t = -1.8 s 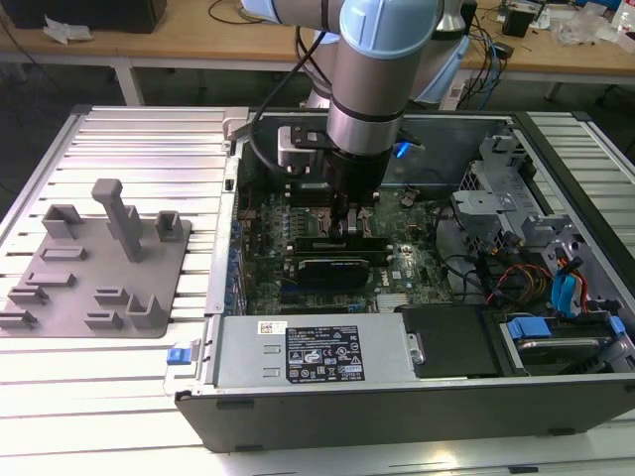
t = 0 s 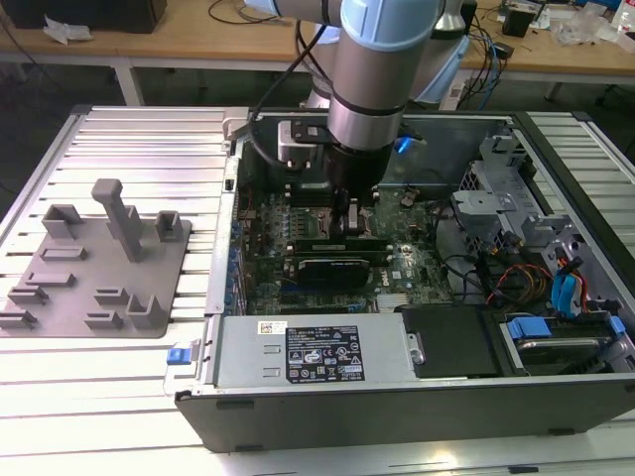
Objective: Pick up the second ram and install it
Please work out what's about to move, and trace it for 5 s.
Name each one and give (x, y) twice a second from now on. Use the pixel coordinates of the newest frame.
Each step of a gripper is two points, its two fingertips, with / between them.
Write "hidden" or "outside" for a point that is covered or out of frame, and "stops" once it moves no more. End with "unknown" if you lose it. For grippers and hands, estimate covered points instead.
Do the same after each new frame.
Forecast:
gripper: (333, 248)/(333, 252) (335, 237)/(335, 241) (341, 236)/(341, 240) (348, 236)/(348, 240) (348, 238)/(348, 238) (348, 237)/(348, 237) (348, 237)/(348, 237) (348, 237)/(348, 237) (349, 237)/(349, 237) (368, 236)/(368, 236) (381, 237)/(381, 237)

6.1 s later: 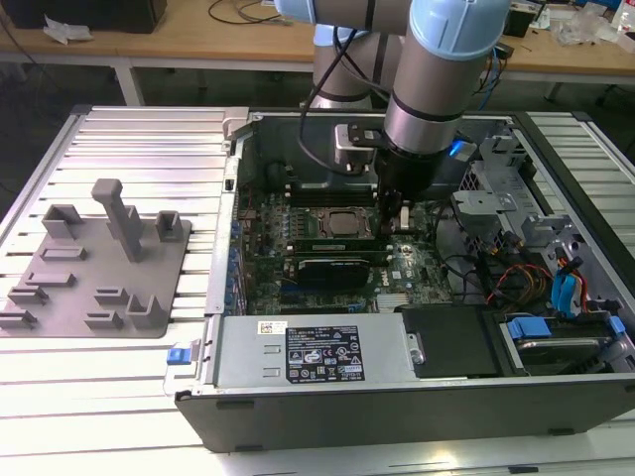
gripper: (378, 248)/(378, 248) (378, 249)/(378, 249) (377, 250)/(377, 250) (377, 251)/(377, 251) (379, 242)/(379, 242) (365, 242)/(365, 242) (345, 243)/(345, 243) (328, 244)/(328, 244) (325, 244)/(325, 244) (319, 246)/(319, 246) (318, 250)/(318, 250)

